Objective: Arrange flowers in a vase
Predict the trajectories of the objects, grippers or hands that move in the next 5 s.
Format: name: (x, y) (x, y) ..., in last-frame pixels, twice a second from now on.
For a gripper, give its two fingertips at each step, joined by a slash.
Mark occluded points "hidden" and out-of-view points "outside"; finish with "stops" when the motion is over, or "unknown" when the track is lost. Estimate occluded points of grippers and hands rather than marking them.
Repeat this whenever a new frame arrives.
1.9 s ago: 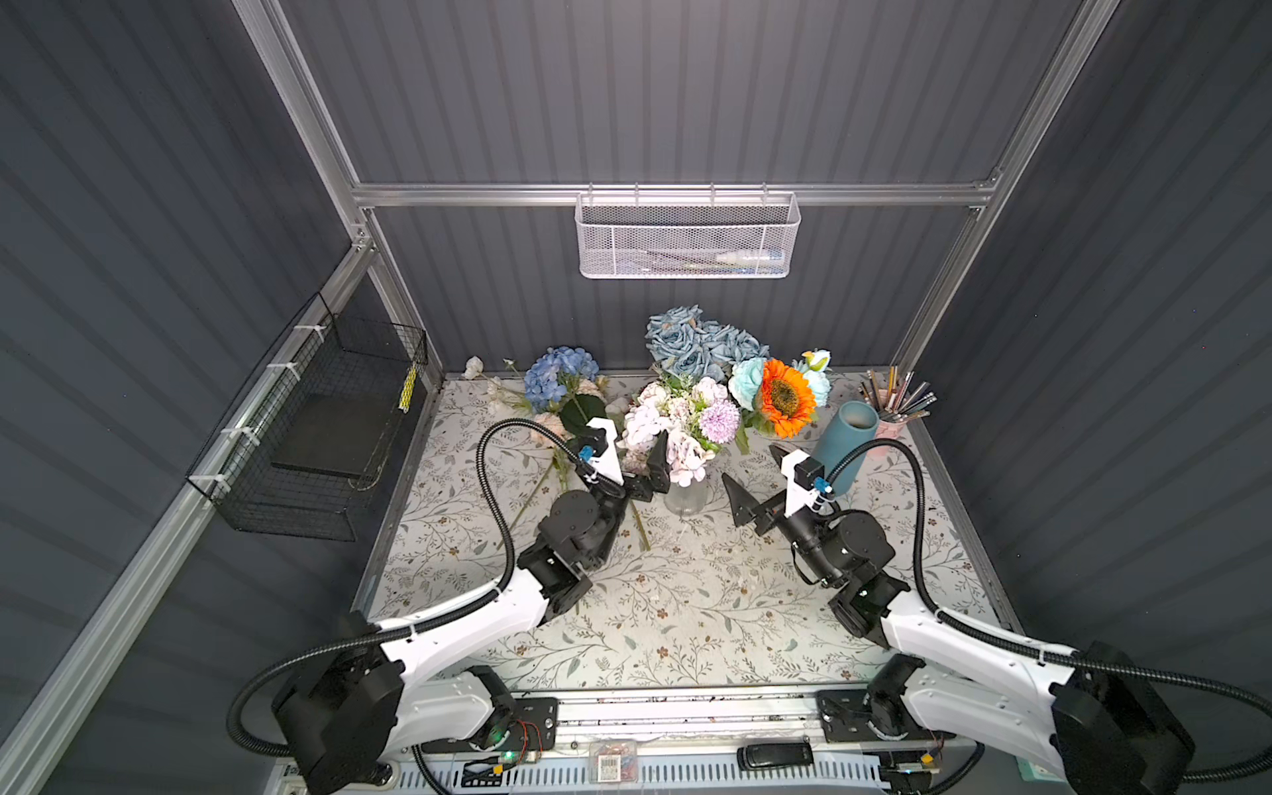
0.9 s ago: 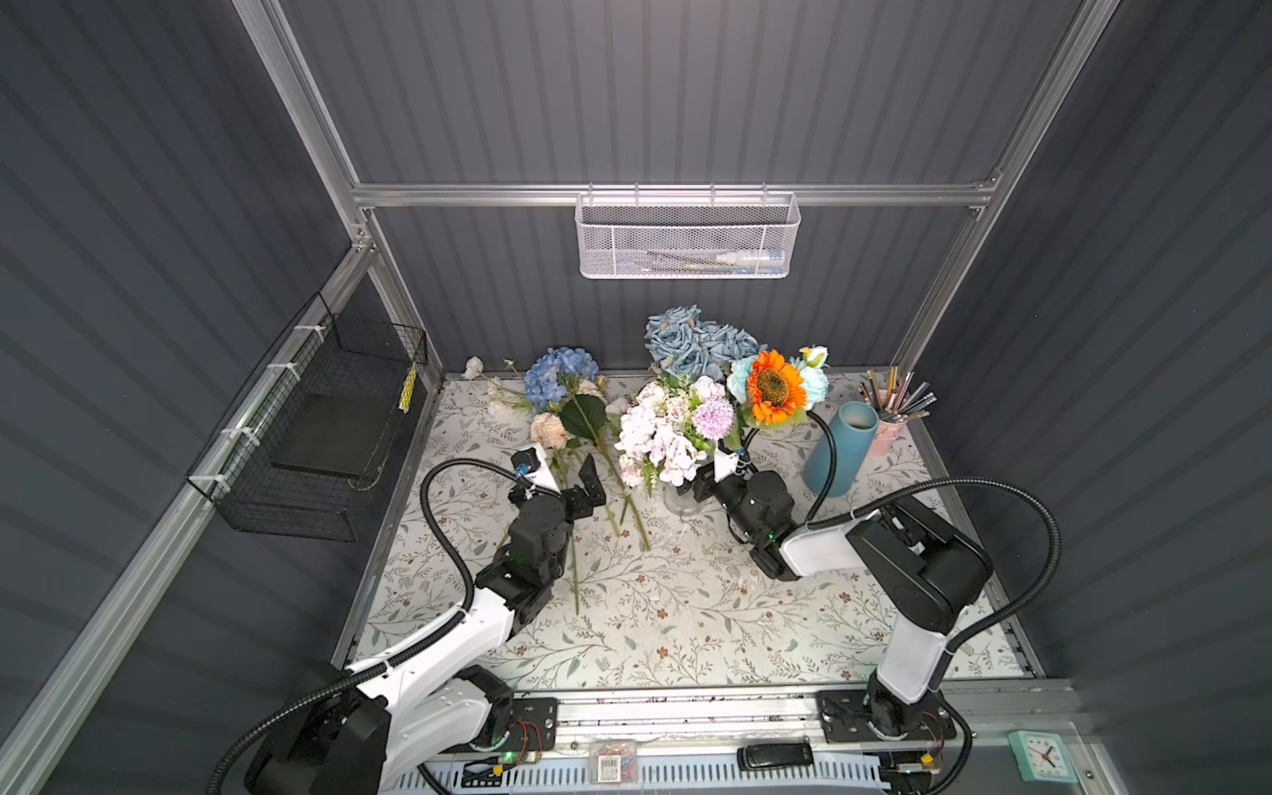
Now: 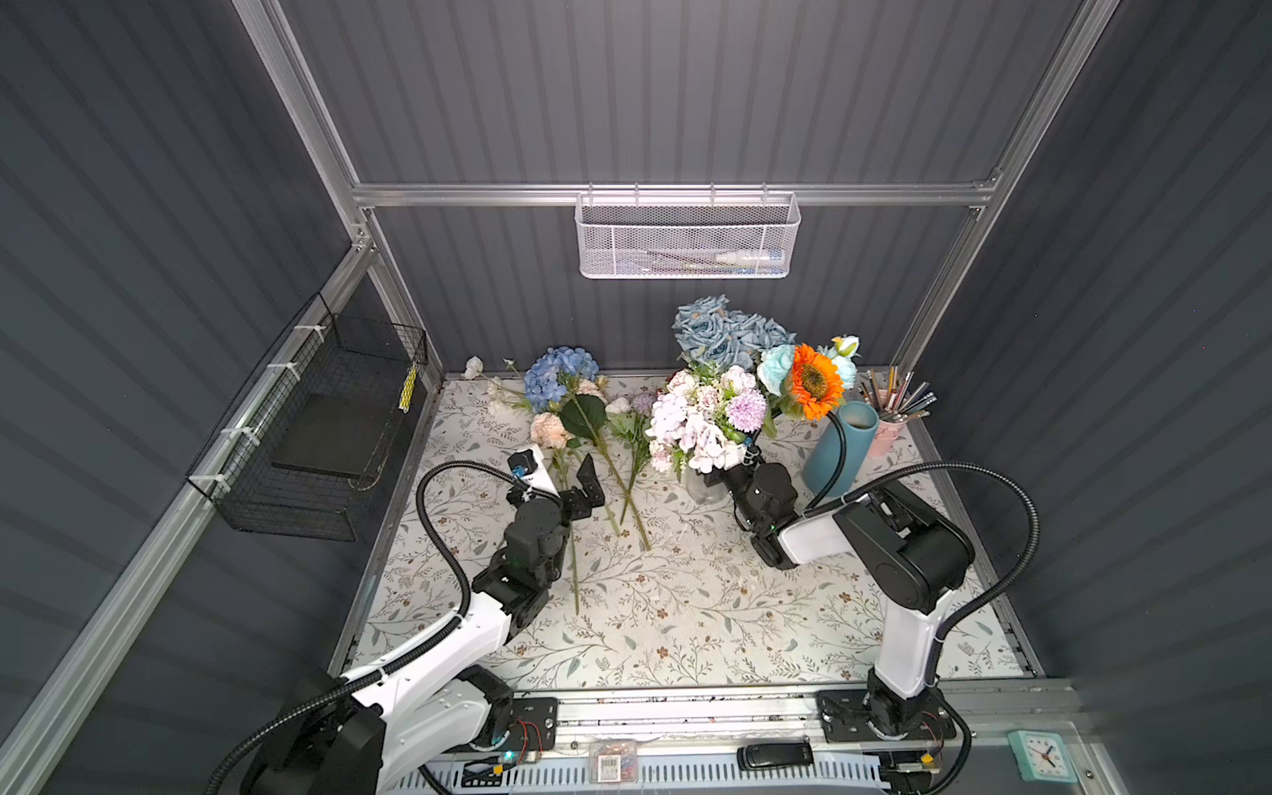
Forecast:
glass vase with mixed bouquet: (741, 386) (769, 362) stops
teal vase: (841, 449) (841, 449) (841, 449) (841, 449) (841, 449) (841, 449) (839, 449) (839, 448) (832, 454) (783, 485) (754, 497)
robot's left gripper: (538, 468)/(587, 457) (538, 468)/(586, 456) (537, 468)/(585, 456) (537, 467)/(586, 456) (568, 453)/(615, 448) (591, 448)/(636, 447) (591, 451)/(636, 449) (587, 452)/(633, 449) (582, 449)/(628, 445) (578, 449)/(624, 444) (535, 451)/(581, 438)
robot's right gripper: (693, 432)/(721, 421) (724, 397)/(753, 391) (722, 386)/(753, 379) (722, 408)/(764, 398) (742, 456)/(787, 451) (838, 457)/(892, 468) (831, 427)/(881, 436) (831, 418)/(870, 424) (830, 425)/(869, 430) (770, 464)/(809, 459) (710, 488)/(747, 473)

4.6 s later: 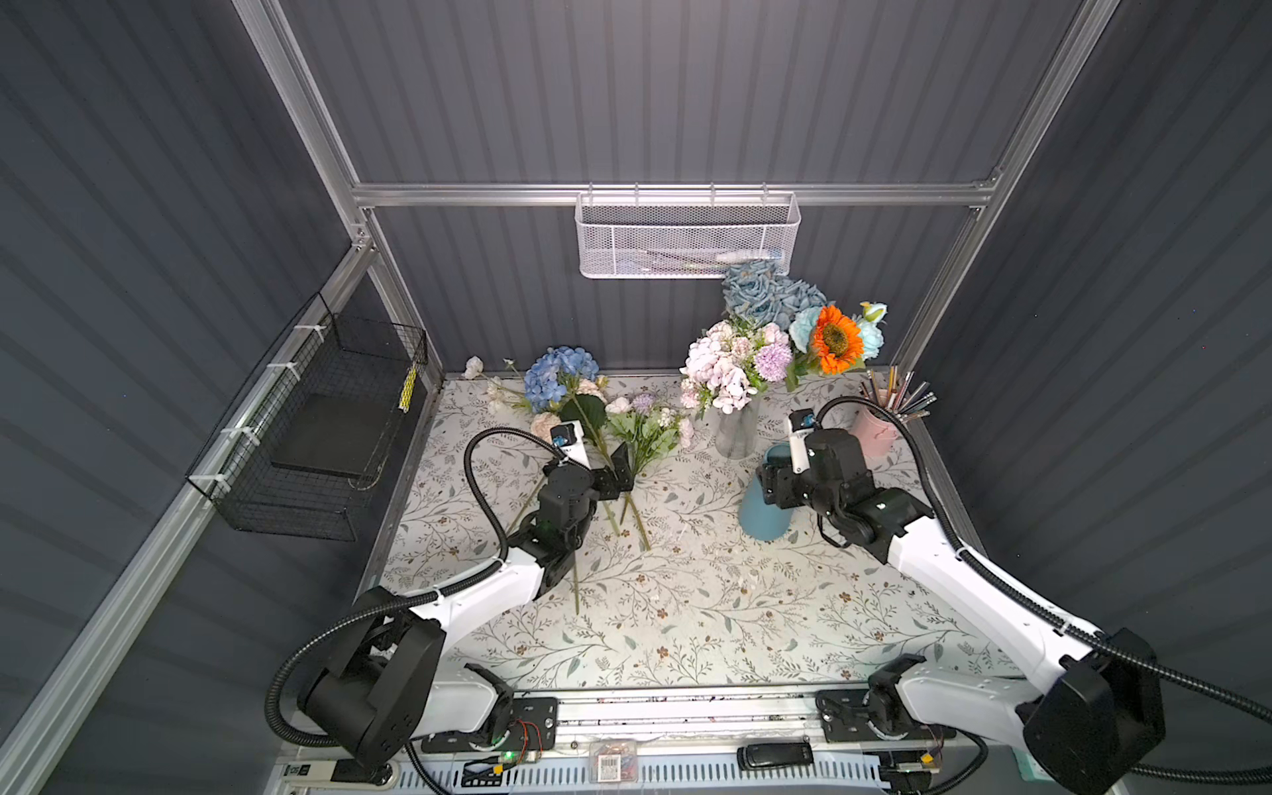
teal vase: (771, 493) (749, 498) (728, 504) stops
blue hydrangea stem: (582, 419) (582, 419) (582, 419) (582, 419) (584, 419) (587, 418) (582, 396) (601, 344) (660, 313) (700, 312) (717, 312)
robot's left gripper: (575, 450)/(622, 444) (528, 455)/(574, 440) (545, 452)/(588, 437) (587, 464)/(620, 454) (597, 470)/(619, 462) (608, 467)/(610, 466) (606, 457)/(608, 457) (608, 413)/(609, 413) (666, 413)/(667, 414) (689, 422)/(690, 423) (690, 420)/(698, 429)
robot's right gripper: (759, 470)/(797, 464) (704, 488)/(740, 472) (699, 481)/(745, 460) (769, 435)/(820, 426) (786, 444)/(835, 444) (782, 444)/(830, 444) (779, 437)/(826, 436) (748, 422)/(784, 411) (688, 417)/(704, 401) (674, 419)/(682, 409) (676, 411)/(677, 409)

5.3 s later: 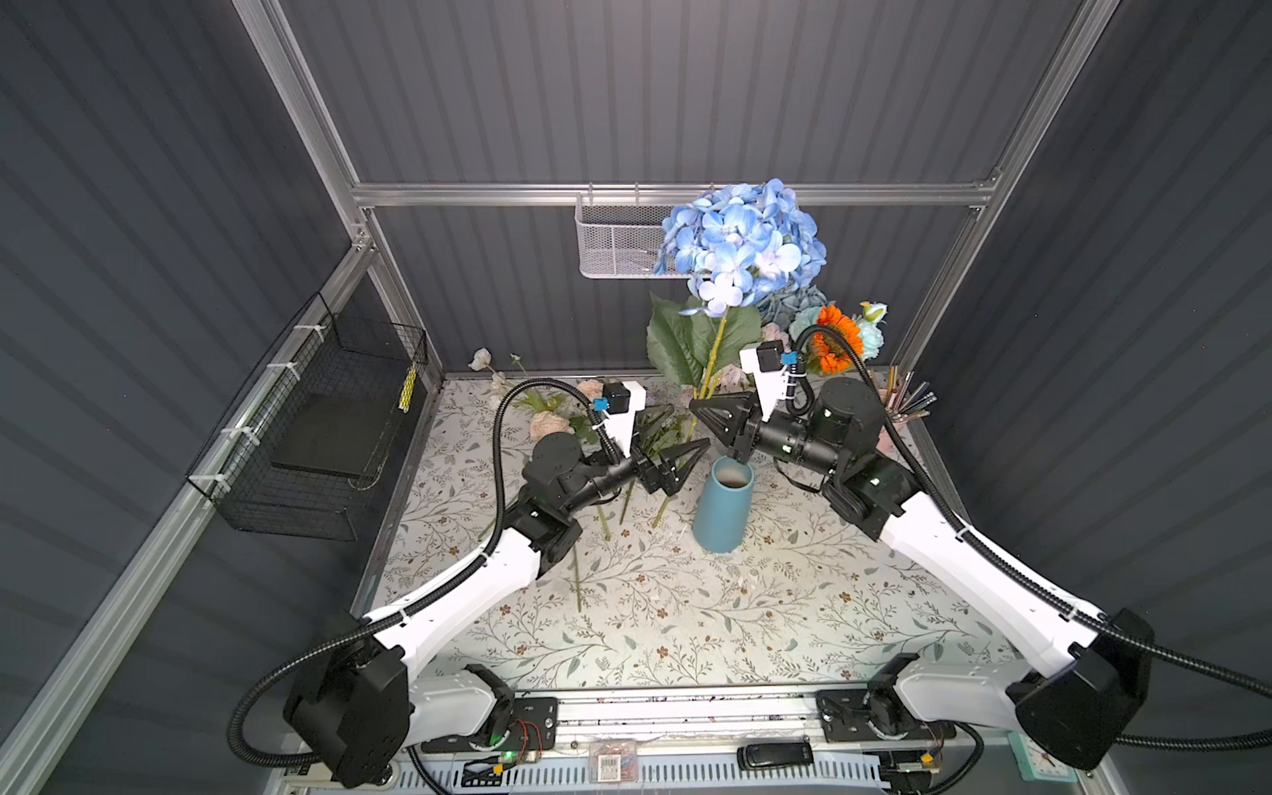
blue hydrangea stem: (727, 310) (817, 274) (769, 328) (721, 382) stops
peach peony stem: (560, 485) (560, 485) (560, 485) (560, 485) (560, 485) (560, 485) (560, 485) (560, 485) (553, 427) (545, 354) (630, 329)
robot's left gripper: (673, 407)/(707, 440) (606, 417)/(644, 423) (606, 421)/(643, 423) (603, 422)/(640, 423) (582, 436)/(623, 429) (551, 484)/(592, 470) (556, 514)/(579, 507) (573, 526)/(573, 526) (573, 504)/(574, 503) (578, 430)/(579, 430) (654, 434)/(655, 435)
robot's right gripper: (692, 404)/(693, 403) (764, 375)/(766, 373) (751, 394)/(754, 393) (721, 452)/(723, 451) (714, 457)/(736, 444) (735, 446)/(778, 425) (743, 439)/(791, 421) (747, 436)/(796, 420) (753, 433)/(803, 417) (741, 438)/(780, 417) (697, 433)/(713, 412)

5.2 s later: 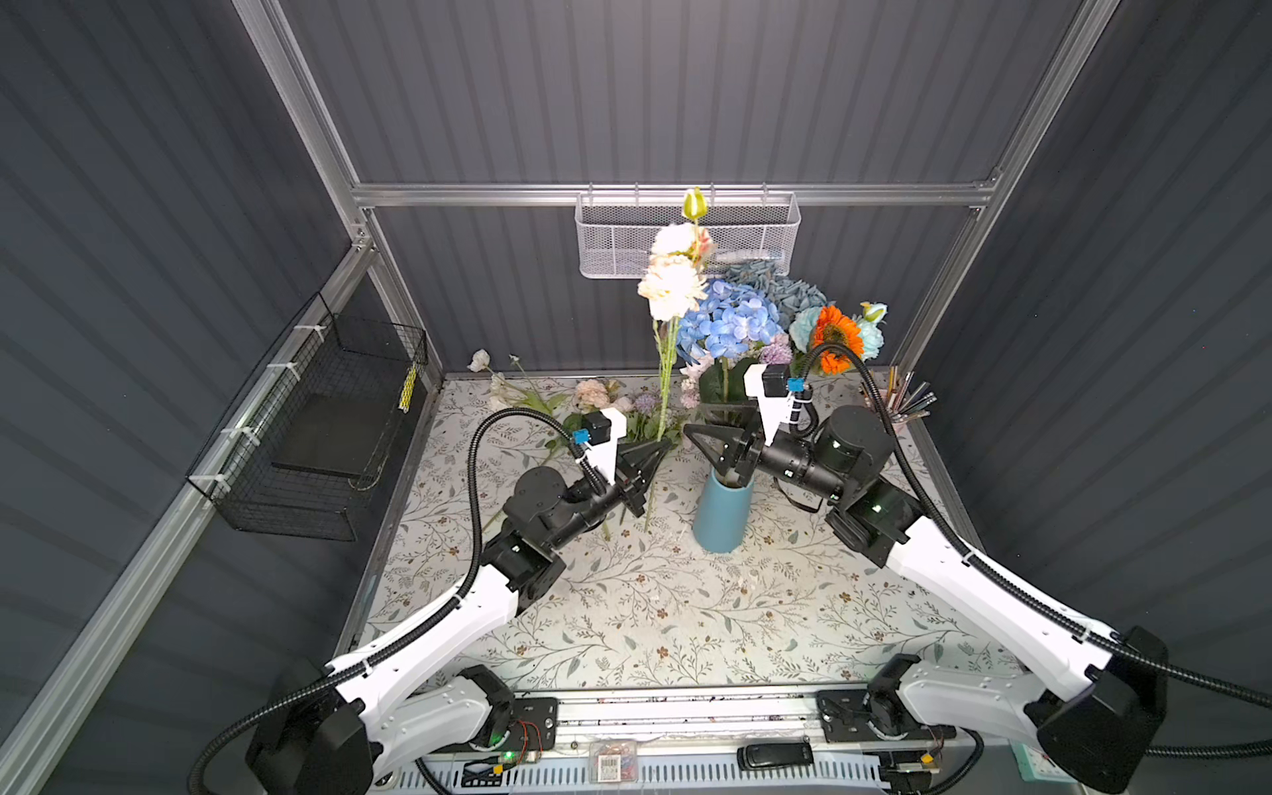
peach peony stem: (670, 328) (698, 332) (717, 335) (755, 327) (788, 295) (764, 327) (740, 380) (752, 405) (762, 408) stops
robot's left gripper: (669, 440)/(670, 441) (688, 447)/(688, 448) (659, 423)/(700, 457) (581, 435)/(625, 436) (583, 449)/(623, 441) (580, 450)/(620, 441) (572, 449)/(612, 438) (500, 464)/(536, 438) (468, 487)/(499, 456) (477, 500)/(507, 468) (511, 504)/(541, 474)
robot's right gripper: (685, 429)/(697, 409) (673, 423)/(675, 419) (684, 420)/(684, 419) (746, 424)/(746, 423) (775, 382)/(776, 382) (736, 405)/(737, 405) (720, 448)/(720, 447) (713, 466)/(738, 450) (744, 451)/(791, 427) (750, 447)/(798, 425) (753, 441)/(803, 421)

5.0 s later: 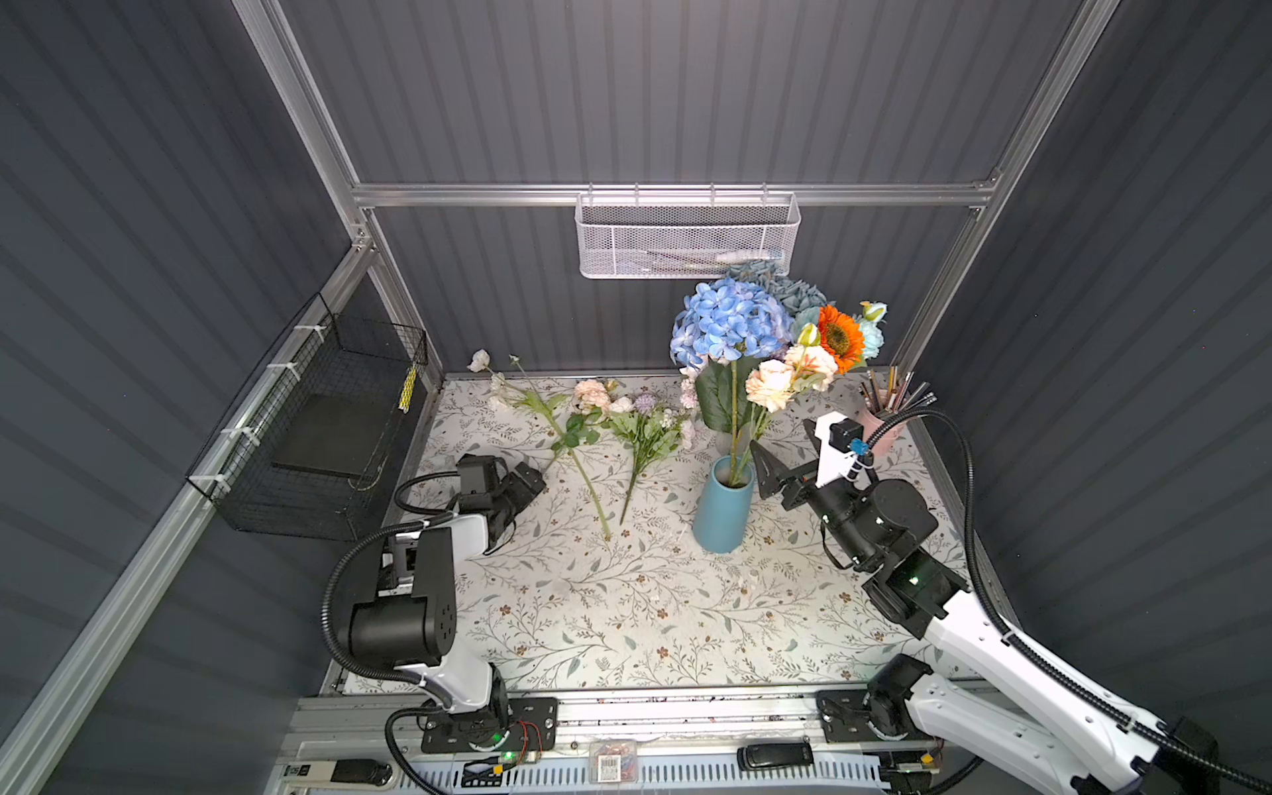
leafy pale pink rose stem: (562, 437) (568, 443) (568, 443) (561, 441) (566, 411) (581, 364) (596, 317) (698, 292) (745, 312) (749, 312) (780, 307)
thin stem with small white flowers: (547, 425) (547, 425) (547, 425) (544, 425) (536, 429) (526, 435) (515, 441) stops
robot's left gripper: (511, 504)/(541, 474) (524, 508)/(556, 488) (534, 499)/(560, 490) (548, 495)/(557, 493) (560, 494)/(561, 494) (573, 461)/(574, 461) (589, 404)/(590, 404) (669, 422)/(670, 423) (709, 441)/(710, 442) (708, 426)/(729, 457) (628, 409)/(669, 430)
robot's right gripper: (753, 441)/(803, 421) (756, 439)/(806, 420) (756, 439)/(807, 420) (758, 439)/(810, 420) (763, 437)/(815, 418) (763, 437)/(814, 418) (747, 438)/(782, 411) (697, 430)/(716, 401) (693, 421)/(701, 409) (701, 415)/(702, 413) (734, 414)/(735, 413)

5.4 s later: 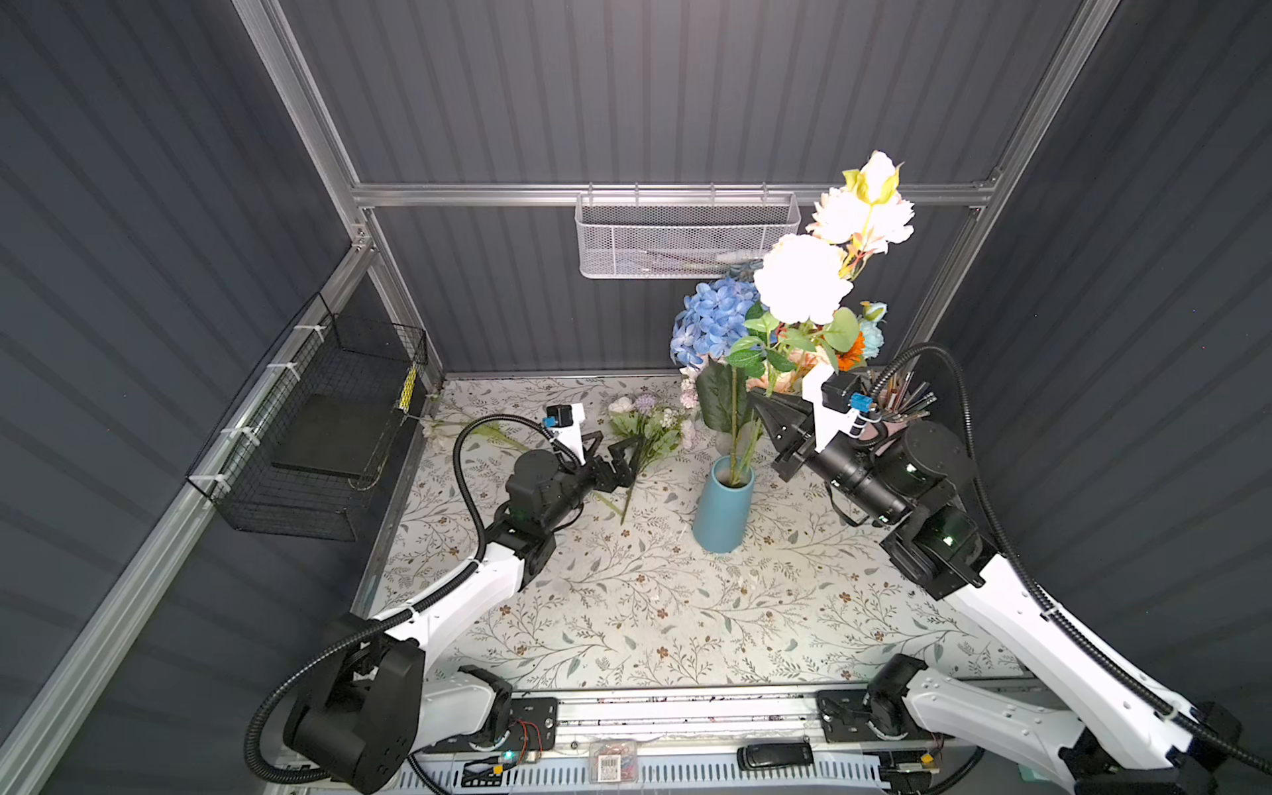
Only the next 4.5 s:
leafy pale pink rose stem: (805, 302) (781, 336) (764, 369) (758, 403) (761, 421) (747, 417) stops
robot's left gripper: (601, 433)/(639, 436) (585, 443)/(621, 437) (578, 450)/(614, 439) (554, 458)/(594, 440) (501, 471)/(538, 443) (500, 468)/(530, 445) (505, 451)/(525, 438) (508, 453)/(526, 442) (515, 453)/(521, 450) (518, 462)/(519, 462)
robot's right gripper: (749, 393)/(750, 392) (733, 405)/(734, 404) (735, 444)/(737, 443) (729, 457)/(747, 447) (745, 466)/(783, 446) (760, 468)/(811, 449) (764, 462)/(816, 445) (770, 459)/(822, 440) (779, 455)/(832, 436) (780, 458)/(832, 437)

